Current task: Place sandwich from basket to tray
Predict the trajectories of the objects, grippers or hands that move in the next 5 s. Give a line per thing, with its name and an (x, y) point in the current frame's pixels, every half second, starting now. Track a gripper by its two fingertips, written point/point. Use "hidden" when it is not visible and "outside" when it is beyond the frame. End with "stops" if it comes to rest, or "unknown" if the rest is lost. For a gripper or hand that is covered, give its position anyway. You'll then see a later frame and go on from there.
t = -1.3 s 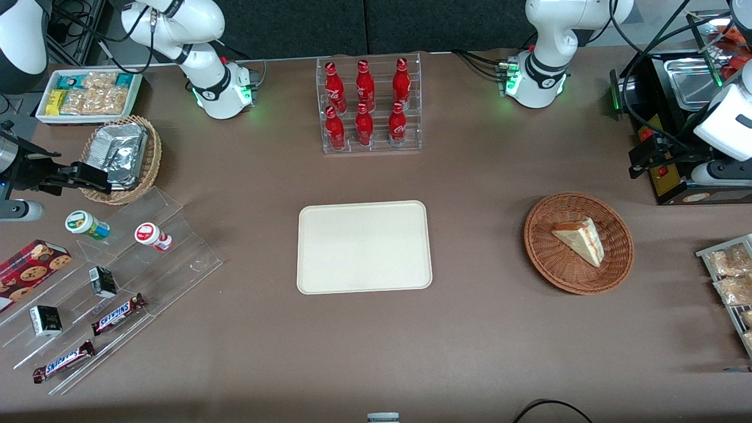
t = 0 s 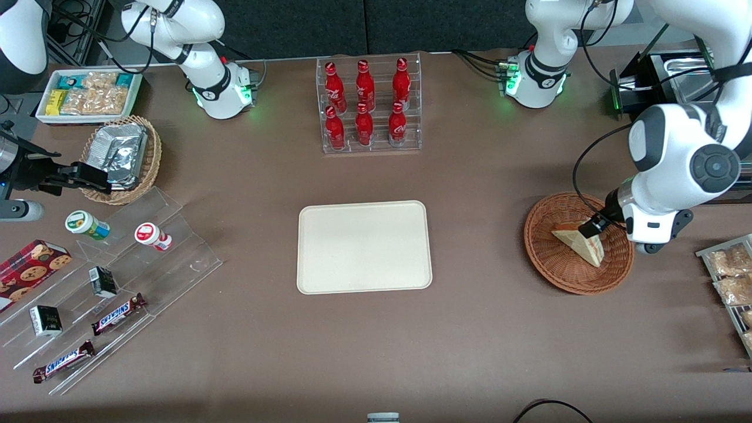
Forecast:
triangular sandwich: (580, 241) (580, 241) (580, 241) (552, 243) (511, 242) (422, 233) (383, 244) (380, 247) stops
gripper: (583, 229)/(608, 206) (573, 240)/(595, 217) (567, 247)/(585, 227) (572, 248)/(581, 239) (507, 235)/(514, 232) (416, 220)/(423, 219) (382, 234)/(389, 234) (379, 241)/(385, 241) (372, 245)/(392, 245) (379, 244)/(412, 241) (436, 231)/(473, 231)

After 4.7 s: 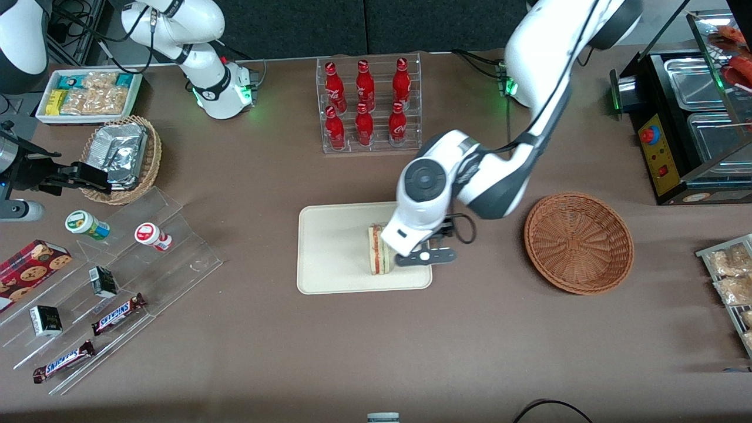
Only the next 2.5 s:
gripper: (402, 242)/(437, 238) (479, 223)/(516, 224) (563, 207)/(601, 211) (609, 181)/(654, 182) (631, 171)/(680, 170) (640, 167)/(688, 166)

